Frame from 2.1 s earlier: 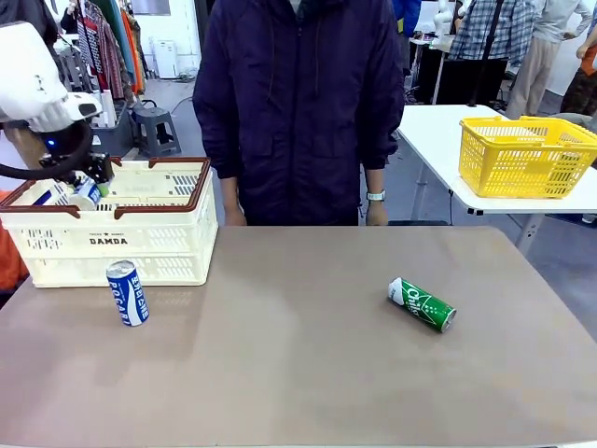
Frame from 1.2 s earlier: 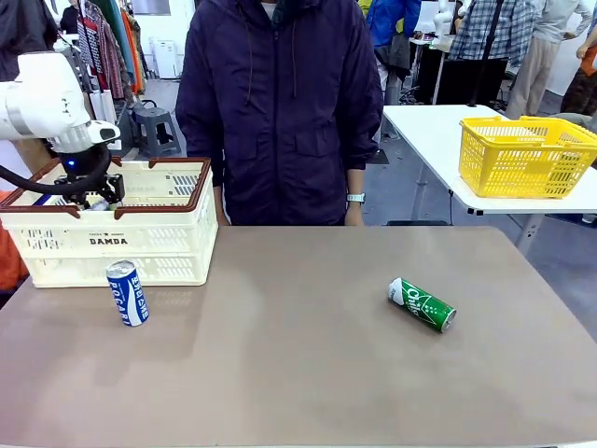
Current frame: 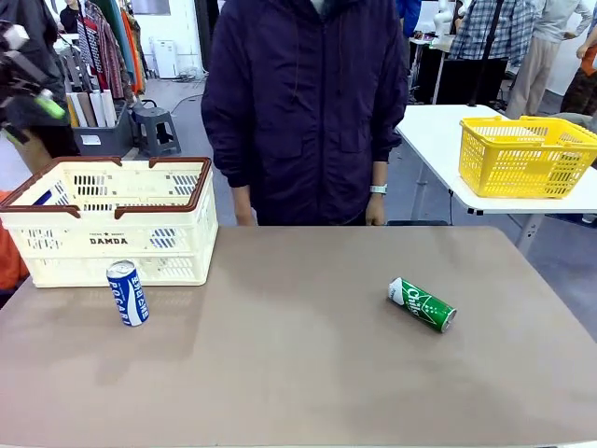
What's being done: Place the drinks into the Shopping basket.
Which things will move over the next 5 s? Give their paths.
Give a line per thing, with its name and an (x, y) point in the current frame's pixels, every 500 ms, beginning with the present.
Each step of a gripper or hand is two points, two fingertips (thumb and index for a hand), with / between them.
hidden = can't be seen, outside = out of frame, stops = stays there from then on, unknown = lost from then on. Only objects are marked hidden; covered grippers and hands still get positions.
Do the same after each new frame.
white and blue drink can: (162, 244) (180, 245) stops
green Chilsung Cider can: (562, 170) (562, 170) (562, 170) (562, 170) (564, 156) (567, 121) (539, 102) (452, 130) (369, 153) (336, 152) (336, 151)
hand on the left: (256, 233)/(250, 246) (287, 231)/(282, 245) (294, 231)/(288, 245) (295, 232)/(288, 245) (288, 232)/(282, 245) (282, 231)/(276, 245) (278, 231)/(273, 245) (277, 231)/(271, 245) (288, 219)/(285, 231) (316, 184)/(321, 197) (329, 147)/(341, 170)
hand on the right: (367, 223)/(371, 236) (392, 227)/(395, 240) (435, 176)/(434, 183) (526, 136)/(532, 142) (553, 147)/(566, 152) (561, 112)/(573, 118) (535, 97)/(554, 100) (444, 125)/(460, 133) (360, 143)/(365, 161) (333, 138)/(333, 161) (332, 145)/(333, 168)
robot's left gripper: (56, 117)/(26, 143) outside outside outside outside (81, 191)/(55, 213) (102, 236)/(54, 228) (113, 236)/(68, 229) (126, 252)/(80, 252) (139, 275)/(95, 276) (143, 279)/(101, 279)

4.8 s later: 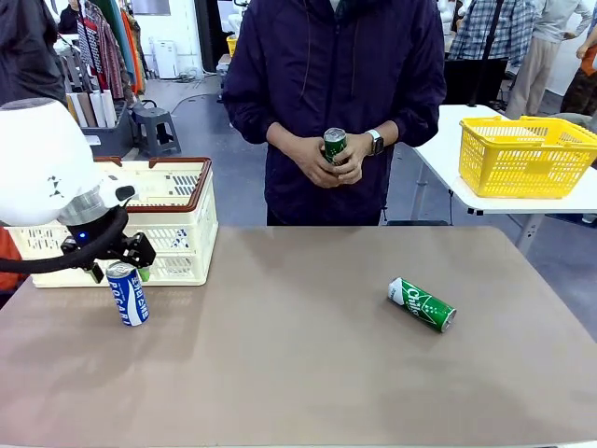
blue Pocari Sweat can: (128, 293) (126, 293) (123, 296) (108, 227) (93, 158) (107, 160) (123, 198) (129, 221) (147, 245) stops
green Chilsung Cider can: (336, 152) (337, 150) (340, 143) stops
hand on the left: (328, 149)/(340, 174) (330, 143)/(344, 164) (334, 136)/(353, 156) stops
hand on the right: (326, 143)/(333, 161) (341, 148)/(334, 178) (380, 229)/(383, 242) (378, 228)/(382, 241) (377, 226)/(380, 240) (372, 224)/(376, 239) stops
robot's left gripper: (143, 279)/(100, 279) (139, 278)/(106, 278) (134, 282)/(107, 282) (111, 229)/(82, 229) (77, 124)/(48, 126) (119, 147)/(95, 148) (136, 196)/(113, 196) (137, 206)/(111, 206) (141, 197)/(102, 196) (118, 169)/(75, 176) (33, 138)/(8, 185)

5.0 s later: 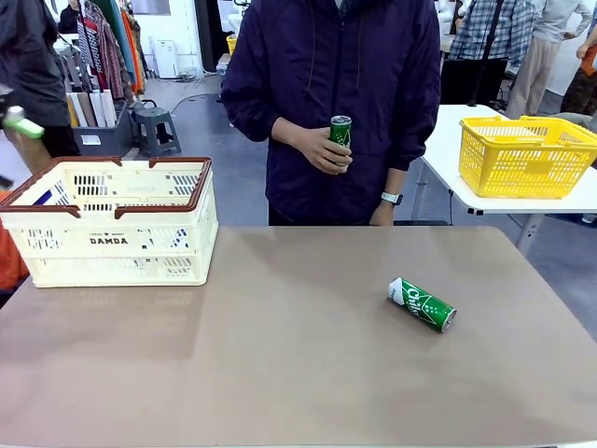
green Chilsung Cider can: (340, 142) (340, 143) (341, 145) (343, 147) (341, 150) (338, 154) (331, 181) (323, 298) (315, 347) (306, 351) (304, 351)
hand on the left: (334, 133)/(351, 152) (334, 135)/(351, 154) (336, 136)/(353, 156) (338, 137)/(354, 157) (336, 140)/(352, 160) (335, 143)/(349, 164) (332, 170)/(341, 193) (339, 299)/(325, 318) (334, 352)/(314, 370) (328, 351)/(292, 388) (313, 251)/(301, 269)
robot's left gripper: (33, 138)/(8, 185) outside outside stops
robot's right gripper: outside outside outside outside (595, 284)/outside (488, 266)/(459, 225) (496, 282)/(446, 275) (494, 284)/(445, 278) (589, 270)/(563, 262) outside (543, 263)/(501, 246)

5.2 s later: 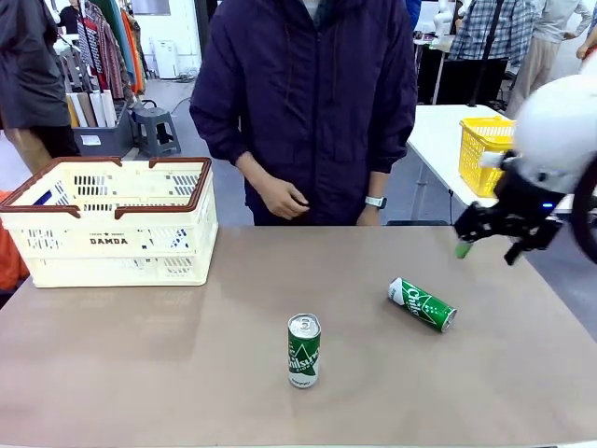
dented green Chilsung Cider can: (422, 304) (422, 304) (422, 304) (422, 304) (422, 304) (421, 305) (421, 304) (427, 291) (415, 269) (390, 242) (364, 215)
hand on the left: (307, 202)/(308, 209) (257, 220)/(255, 231) (228, 232)/(223, 245) (231, 233)/(226, 246) (239, 231)/(234, 244) (254, 230)/(248, 243) (271, 230)/(265, 243) stops
hand on the right: (356, 227)/(360, 240) (351, 227)/(355, 240) (348, 230)/(353, 243) (351, 233)/(355, 246) (353, 228)/(357, 241) (360, 227)/(364, 240) (371, 227)/(375, 241) (375, 227)/(378, 242) stops
robot's right gripper: (507, 262)/(460, 253) (472, 267)/(429, 266) (464, 266)/(422, 265) (431, 273)/(406, 288) (428, 278)/(409, 296) (429, 302)/(409, 321) (427, 308)/(413, 321) (429, 306)/(413, 320) (463, 263)/(439, 272) (463, 269)/(438, 277) (393, 222)/(364, 225)

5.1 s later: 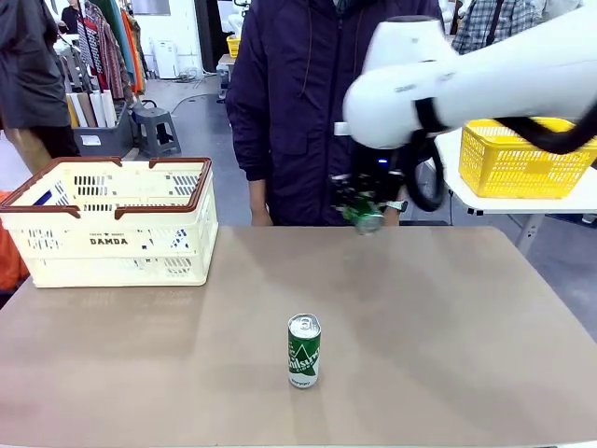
dented green Chilsung Cider can: (359, 210) (292, 245) (243, 273) (260, 272) (264, 283) (268, 290) (270, 296) stops
robot's right gripper: (369, 217)/(341, 219) (272, 253)/(244, 250) (261, 286)/(231, 284) (278, 287)/(247, 286) (280, 295)/(250, 295) (284, 302)/(255, 302) (286, 303)/(255, 303) (291, 297)/(249, 297) (325, 231)/(281, 224) (427, 214)/(396, 178) (555, 280)/(540, 226)

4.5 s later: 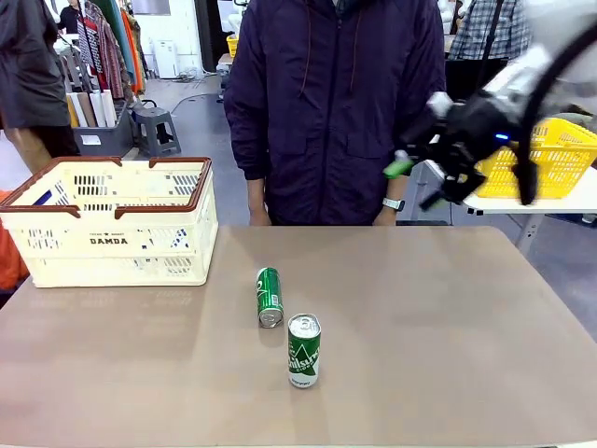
hand on the left: (271, 230)/(265, 243) (272, 230)/(267, 243) (274, 230)/(269, 243) (274, 230)/(269, 243) (274, 230)/(268, 243) (276, 230)/(270, 243) (281, 230)/(275, 243) (285, 230)/(280, 243) (293, 229)/(288, 242) (301, 229)/(296, 242) (304, 229)/(298, 242)
hand on the right: (373, 228)/(377, 242) (374, 228)/(378, 242) (375, 228)/(379, 242) (376, 228)/(379, 242) (376, 228)/(380, 242) (378, 228)/(381, 243) (381, 228)/(384, 242) (383, 228)/(387, 242) (391, 228)/(395, 242) (400, 230)/(404, 243) (403, 231)/(407, 244)
robot's left gripper: outside outside outside outside (65, 194)/(49, 248) (269, 220)/(220, 241) (269, 220)/(220, 241) (274, 227)/(224, 241) (285, 244)/(237, 259) (294, 281)/(253, 292) (293, 296)/(255, 307)
robot's right gripper: (427, 214)/(396, 178) (555, 280)/(540, 226) outside outside stops

